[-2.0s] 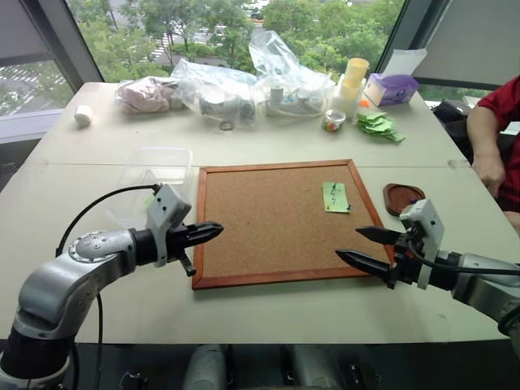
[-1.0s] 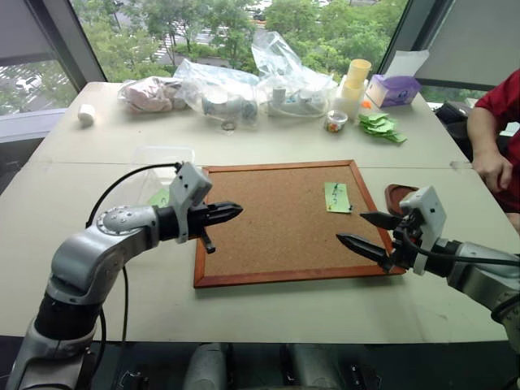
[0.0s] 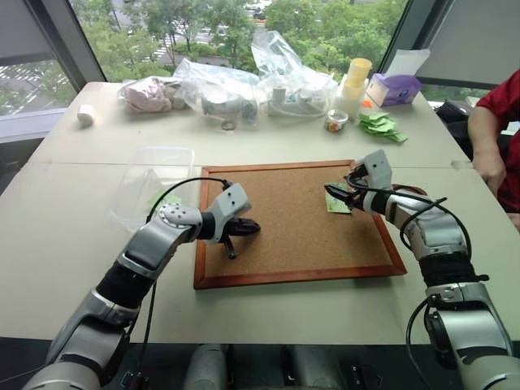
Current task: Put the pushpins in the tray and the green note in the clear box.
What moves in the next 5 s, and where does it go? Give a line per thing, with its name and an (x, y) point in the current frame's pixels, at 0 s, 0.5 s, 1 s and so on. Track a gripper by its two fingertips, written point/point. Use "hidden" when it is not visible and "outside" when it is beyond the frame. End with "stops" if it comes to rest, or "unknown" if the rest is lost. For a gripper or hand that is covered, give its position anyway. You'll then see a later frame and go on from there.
dark blue pushpin: (336, 185) (335, 186) (340, 179) (345, 171) (365, 178) (387, 189) (402, 196) (407, 195) (412, 195) (414, 195) hidden
blue pushpin: hidden hidden hidden (351, 206) (351, 207) (351, 207) (351, 207) (350, 208) (348, 208) (355, 205) (398, 188)
right gripper: (324, 186)/(350, 173) (331, 186)/(336, 184) (337, 178)/(342, 176) (343, 171)/(347, 169) (362, 177)/(366, 175) (383, 187)/(387, 185) (391, 194)/(397, 192) (373, 198)/(378, 197) (355, 203)/(360, 201) (352, 202)/(356, 200) (395, 186)/(399, 184)

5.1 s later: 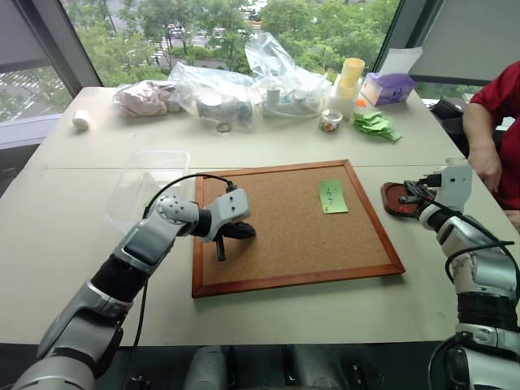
green note: (332, 197) (333, 197) (332, 197) (333, 197) (332, 197) (335, 191) (346, 167) (342, 163) (332, 160) (328, 159) (322, 166)
blue pushpin: (406, 185) (407, 193) (406, 196) hidden (405, 197) (405, 197) hidden hidden hidden hidden hidden
yellow pushpin: (327, 208) (327, 208) (327, 208) (327, 208) (327, 208) (329, 203) (339, 178) (336, 177) (328, 175) (324, 174) (336, 177)
left gripper: (256, 234)/(253, 231) (257, 234)/(254, 231) (256, 234)/(254, 231) (257, 234)/(254, 231) (257, 234)/(254, 231) (256, 234)/(253, 231) (260, 222)/(255, 217) (286, 171)/(273, 159) (329, 156)/(323, 152) (344, 159)/(341, 157) (335, 167)/(333, 164)
right gripper: (404, 183)/(408, 181) (395, 185)/(409, 182) (379, 178)/(410, 174) (331, 200)/(356, 188) (311, 214)/(329, 202) (325, 202)/(329, 200) (336, 178)/(340, 176) (332, 177)/(336, 174) (324, 177)/(328, 173) (320, 175)/(325, 171) (333, 179)/(338, 174)

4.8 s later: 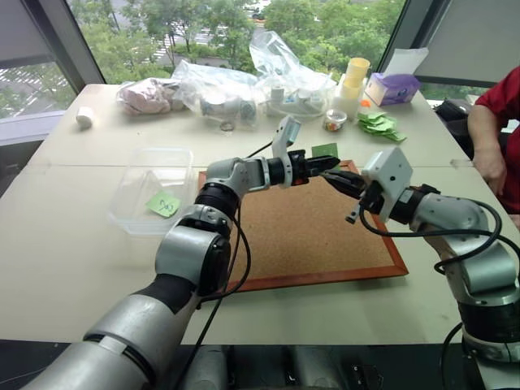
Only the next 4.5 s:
green note: (327, 160) (314, 174) (300, 188) (291, 198) (291, 198) (289, 200) (279, 191) (224, 196) (170, 200) (149, 202)
yellow pushpin: (324, 174) (355, 182) (385, 190) (405, 196) (403, 198) (400, 200) hidden hidden hidden hidden
left gripper: (340, 161)/(338, 158) (327, 176)/(324, 173) (313, 190)/(311, 188) (304, 201)/(302, 198) (304, 200)/(301, 197) (301, 202)/(300, 200) (292, 192)/(290, 189) (235, 189)/(236, 184) (177, 187)/(182, 179) (155, 180)/(163, 171)
right gripper: (321, 175)/(326, 171) (351, 184)/(356, 179) (382, 194)/(386, 188) (399, 197)/(407, 194) (391, 189)/(417, 192) (395, 185)/(410, 186) (374, 186)/(409, 174) (335, 202)/(360, 181) (296, 217)/(312, 188) (286, 218)/(299, 187)

